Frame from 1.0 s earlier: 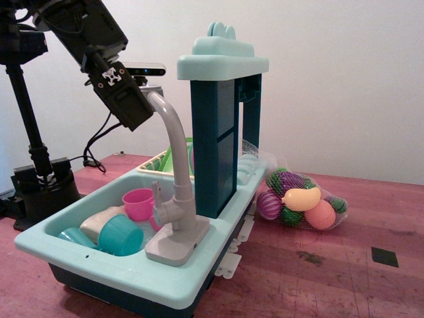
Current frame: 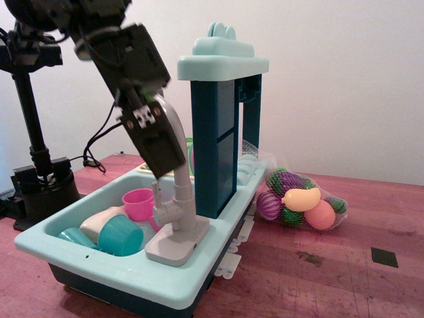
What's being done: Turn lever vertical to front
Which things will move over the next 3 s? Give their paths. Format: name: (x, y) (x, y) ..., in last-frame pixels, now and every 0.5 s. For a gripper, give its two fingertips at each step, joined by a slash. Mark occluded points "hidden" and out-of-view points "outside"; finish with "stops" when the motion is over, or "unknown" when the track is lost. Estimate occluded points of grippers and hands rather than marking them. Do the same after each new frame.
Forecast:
black robot gripper: (172, 170)/(168, 166) (177, 215)/(172, 210) (176, 242)/(172, 235) (166, 225)/(163, 219) (153, 215)/(150, 211) (121, 193)/(119, 189) (101, 170)/(99, 167)

